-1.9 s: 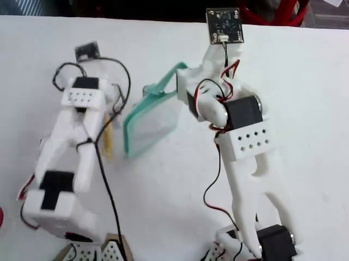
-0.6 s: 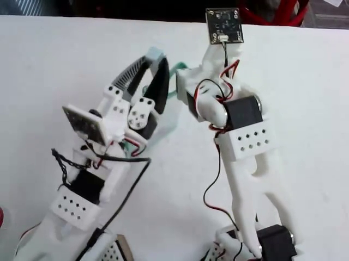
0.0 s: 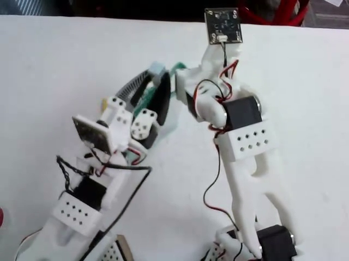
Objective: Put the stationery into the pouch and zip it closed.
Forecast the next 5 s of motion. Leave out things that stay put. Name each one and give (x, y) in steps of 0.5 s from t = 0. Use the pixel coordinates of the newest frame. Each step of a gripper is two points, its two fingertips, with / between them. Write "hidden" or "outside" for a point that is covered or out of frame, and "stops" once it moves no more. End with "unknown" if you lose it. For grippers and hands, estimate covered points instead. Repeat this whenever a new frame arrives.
clear pouch with teal zipper: (153, 113) (156, 113) (158, 110) (155, 110) (162, 110) (158, 113) stops
light blue pencil lead case: (156, 74) (172, 64) (166, 81) hidden (117, 90) (117, 90) hidden hidden (108, 15) (101, 34) (123, 46)
left gripper: (149, 70)/(167, 71) (156, 64)/(178, 69) (160, 80)/(182, 85) (133, 71)/(155, 77) (90, 73)/(111, 70) (101, 90)/(119, 84) (101, 72)/(115, 69) (102, 48)/(114, 46) (101, 12)/(119, 10) (85, 29)/(111, 29) (112, 41)/(133, 42)
right gripper: (187, 90)/(191, 92) (191, 89)/(195, 91) (195, 87)/(198, 89) (190, 87)/(194, 89) (203, 91)/(207, 94) (193, 92)/(196, 95) stops

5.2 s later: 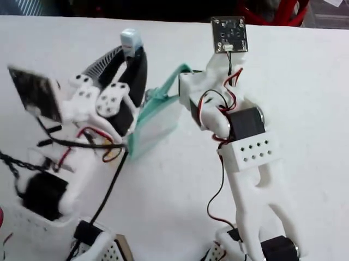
clear pouch with teal zipper: (157, 113) (158, 112) (160, 111) (158, 113) (157, 113) (157, 113) (158, 114) (162, 115) stops
light blue pencil lead case: (133, 50) (170, 56) (174, 55) (165, 69) (165, 73) (166, 78) (167, 82) (170, 85) stops
left gripper: (123, 46)/(142, 47) (161, 50)/(178, 52) (167, 48)/(182, 50) (157, 62)/(173, 65) (158, 67)/(174, 70) (160, 71)/(174, 74) (162, 75)/(176, 78) (165, 78)/(179, 81) stops
right gripper: (190, 93)/(194, 95) (192, 93)/(196, 95) (197, 91)/(201, 93) (194, 93)/(197, 95) (194, 93)/(198, 95) (194, 93)/(198, 95) (196, 84)/(201, 95) (201, 64)/(210, 96) (207, 81)/(213, 95) (208, 96)/(212, 99) (208, 97)/(211, 100)

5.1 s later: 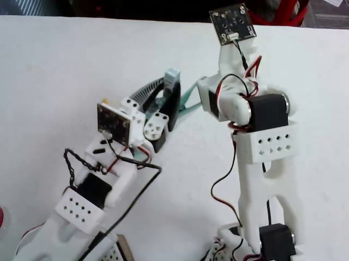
clear pouch with teal zipper: (164, 116) (162, 111) (162, 109) (162, 109) (160, 109) (159, 109) (160, 109) (162, 109) (166, 109) (173, 110) (166, 104)
light blue pencil lead case: (170, 85) (155, 86) (170, 96) (174, 79) (169, 78) (165, 79) (169, 78) (175, 77) (177, 80) (152, 101) (95, 119)
left gripper: (165, 78)/(179, 81) (146, 80)/(163, 83) (162, 91)/(179, 95) (167, 73)/(183, 77) (162, 72)/(177, 76) (158, 72)/(174, 76) (162, 75)/(177, 80) (167, 79)/(183, 85) (174, 86)/(190, 93) (180, 97)/(195, 107) (140, 84)/(158, 89)
right gripper: (208, 97)/(212, 99) (197, 92)/(201, 95) (195, 88)/(199, 90) (196, 87)/(200, 89) (195, 87)/(199, 89) (194, 88)/(198, 90) (195, 88)/(199, 90) (197, 87)/(201, 89) (197, 86)/(201, 88) (194, 84)/(198, 86) (200, 81)/(204, 84)

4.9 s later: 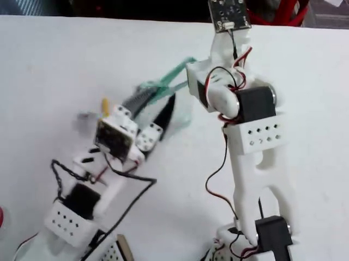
clear pouch with teal zipper: (165, 104) (168, 105) (170, 107) (170, 107) (170, 107) (171, 107) stops
yellow pen: (107, 129) (109, 128) (109, 127) (110, 127) (103, 134) (120, 73) (132, 57) (148, 51) (164, 51) (167, 75) (169, 99)
left gripper: (157, 87)/(175, 94) (71, 71)/(90, 72) (83, 106)/(106, 103) (93, 113)/(113, 109) (99, 114)/(106, 114) (115, 40)/(127, 39) (120, 15)/(134, 17) (134, 12)/(148, 16) (148, 16)/(162, 21) (147, 31)/(166, 37) (147, 47)/(170, 52)
right gripper: (198, 81)/(202, 83) (208, 83)/(212, 85) (211, 86)/(215, 88) (211, 86)/(215, 88) (211, 86)/(215, 88) (212, 88)/(216, 90) (213, 88)/(216, 90) (213, 88)/(216, 90) (213, 88)/(217, 90) stops

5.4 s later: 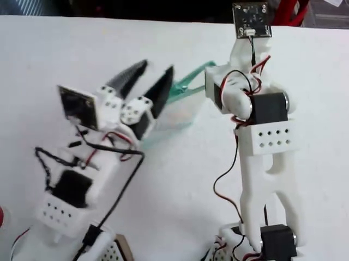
clear pouch with teal zipper: (173, 105) (173, 105) (173, 105) (173, 105) (173, 105) (174, 105) (174, 106) (179, 107) (182, 107) (181, 107) (177, 107)
light blue pencil lead case: hidden (85, 122) (84, 121) (84, 120) (83, 95) (116, 111) (137, 133) (138, 131) (139, 127) hidden (107, 59)
yellow pen: (172, 117) (172, 117) (172, 117) (172, 117) (172, 117) (172, 118) (172, 119) (176, 119) (179, 120) (178, 119) (175, 119)
left gripper: (147, 60)/(173, 65) (87, 92)/(111, 89) (65, 111)/(84, 104) (73, 112)/(85, 108) (74, 81)/(85, 79) (73, 51)/(80, 51) (104, 85)/(113, 93) (127, 121)/(134, 134) (130, 123)/(133, 134) (119, 94)/(125, 103) (104, 65)/(117, 73)
right gripper: (215, 85)/(219, 88) (216, 85)/(220, 88) (216, 85)/(220, 88) (216, 85)/(220, 88) (216, 85)/(220, 88) (216, 86)/(220, 88) (216, 86)/(219, 89) (220, 87)/(224, 89) (223, 88)/(227, 90) (222, 87)/(226, 89) (216, 88)/(220, 90)

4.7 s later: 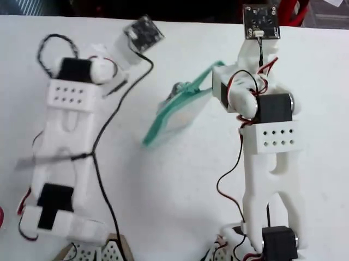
clear pouch with teal zipper: (179, 107) (175, 108) (175, 108) (175, 107) (178, 107) (180, 105) (180, 105) (179, 104) (178, 102) (174, 102) (171, 102)
light blue pencil lead case: hidden (107, 59) (171, 57) (191, 65) (196, 68) (198, 73) (198, 69) (197, 68) (197, 70) (186, 68) (179, 67)
yellow pen: (177, 119) (174, 120) (174, 120) hidden hidden hidden hidden hidden (174, 117) (172, 114) (170, 112)
left gripper: (112, 76)/(119, 85) (99, 57)/(116, 64) (163, 54)/(177, 60) (183, 63)/(196, 68) (189, 67)/(203, 72) (191, 73)/(204, 79) (192, 68)/(205, 73) (181, 77)/(197, 84) (157, 101)/(179, 114) (152, 102)/(170, 108) (148, 103)/(165, 104)
right gripper: (222, 87)/(226, 89) (212, 89)/(215, 91) (211, 89)/(215, 91) (211, 89)/(215, 91) (215, 88)/(219, 90) (218, 86)/(222, 89) (218, 86)/(221, 88) (217, 85)/(221, 88) (216, 84)/(220, 86) (206, 84)/(210, 86) (200, 83)/(204, 85)

